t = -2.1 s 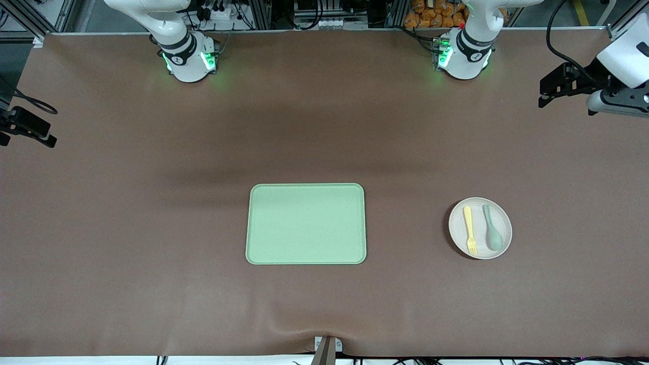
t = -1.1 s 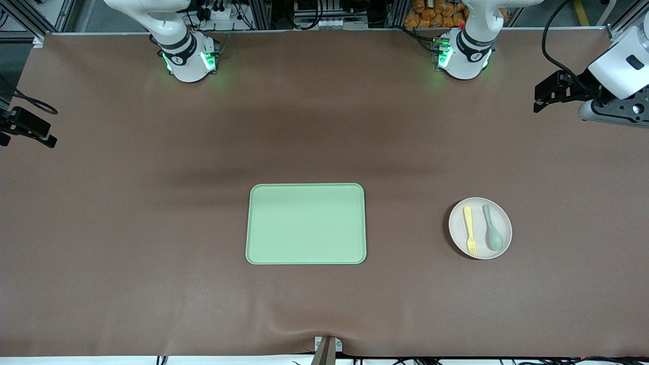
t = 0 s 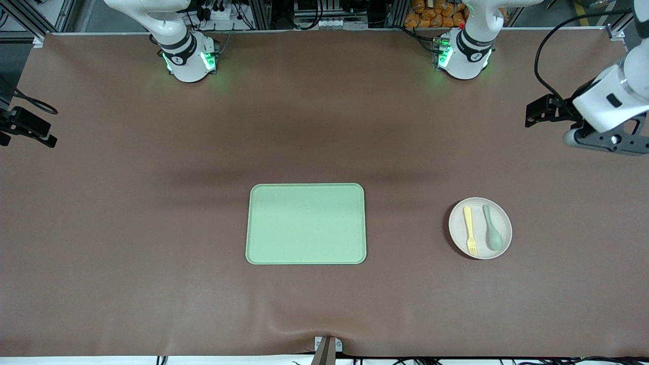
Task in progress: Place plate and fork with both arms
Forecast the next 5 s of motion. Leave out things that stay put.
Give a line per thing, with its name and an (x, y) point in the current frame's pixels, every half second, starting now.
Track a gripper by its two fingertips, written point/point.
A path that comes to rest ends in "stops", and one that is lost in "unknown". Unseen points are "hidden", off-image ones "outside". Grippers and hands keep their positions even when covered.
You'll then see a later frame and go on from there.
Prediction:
round beige plate: (480, 228) (480, 228) (480, 228) (480, 228) (480, 228) (480, 228) (482, 228) (486, 227) (481, 229) (470, 234) (458, 241)
yellow fork: (469, 230) (469, 230) (469, 230) (469, 230) (469, 230) (469, 230) (472, 230) (476, 229) (472, 231) (461, 236) (449, 245)
pale green spoon: (492, 228) (492, 228) (492, 228) (492, 228) (492, 228) (492, 228) (494, 228) (498, 228) (493, 229) (483, 234) (473, 240)
robot's left gripper: (528, 124)/(569, 130) (523, 164)/(558, 167) (511, 210)/(542, 211) (512, 221)/(540, 221) (503, 222)/(530, 221) (501, 224)/(528, 223) (497, 226)/(524, 225) (505, 227)/(512, 227) (506, 228)/(511, 228) (496, 233)/(499, 232) (493, 238)/(494, 238)

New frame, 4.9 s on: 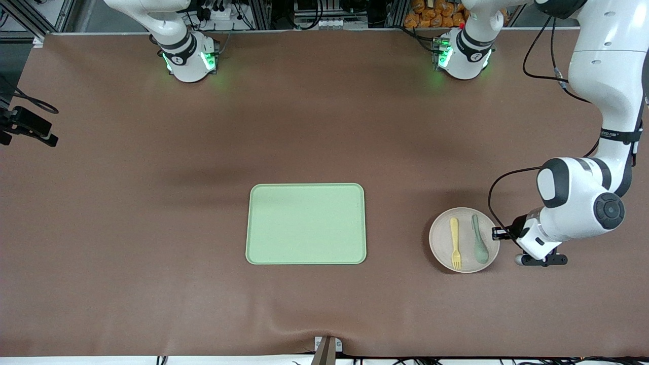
round beige plate: (464, 240) (443, 244) (404, 240) (360, 237) (330, 235) (321, 231) (317, 229) stops
yellow fork: (455, 243) (434, 248) (393, 243) (351, 241) (322, 239) (314, 236) (311, 234) stops
pale green spoon: (479, 239) (458, 243) (419, 238) (375, 235) (344, 232) (335, 228) (331, 226) stops
robot's left gripper: (494, 237)/(495, 237) (480, 241)/(481, 241) (431, 233)/(433, 233) (388, 230)/(389, 230) (357, 228)/(358, 228) (347, 224)/(348, 223) (342, 219)/(343, 219) (335, 222)/(349, 219) (340, 232)/(366, 226) (396, 252)/(423, 242) (457, 263)/(483, 252)
robot's right gripper: (11, 141)/(54, 143) (11, 141)/(54, 143) (11, 141)/(54, 143) (11, 141)/(54, 143) (14, 143)/(56, 145) (18, 144)/(60, 146) (58, 158)/(97, 156) (97, 176)/(133, 171) (155, 204)/(190, 195) (228, 231)/(260, 217) (266, 248)/(293, 235)

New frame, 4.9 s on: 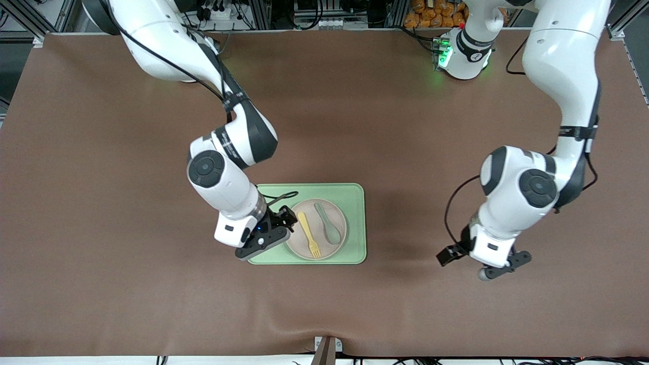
yellow fork: (308, 234) (308, 234) (308, 234) (308, 234) (308, 234) (308, 234) (307, 235) (304, 236) (282, 243) (277, 237) (272, 232)
robot's left gripper: (443, 263)/(469, 251) (481, 251)/(509, 241) (507, 210)/(542, 202) (530, 159)/(570, 155) (534, 134)/(578, 136) (538, 133)/(582, 136) (539, 133)/(582, 136) (537, 134)/(581, 137) (539, 135)/(583, 137) (534, 135)/(577, 138) (532, 135)/(576, 139)
robot's right gripper: (262, 245)/(290, 231) (283, 248)/(308, 235) (289, 245)/(309, 235) (296, 241)/(313, 232) (296, 241)/(311, 233) (298, 239)/(312, 231) (304, 237)/(308, 235) (306, 237)/(309, 236) (281, 243)/(284, 242) (263, 240)/(265, 240) (271, 230)/(273, 230)

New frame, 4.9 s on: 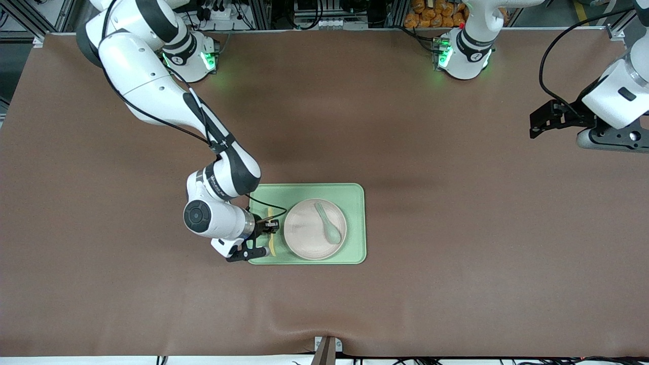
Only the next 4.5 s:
robot's right gripper: (271, 231)/(273, 231) (265, 230)/(275, 228) (253, 233)/(277, 228) (211, 251)/(239, 246) (142, 244)/(177, 237) (49, 196)/(92, 190) (28, 158)/(69, 155) (39, 154)/(80, 151) (20, 156)/(65, 153) (9, 156)/(56, 151)

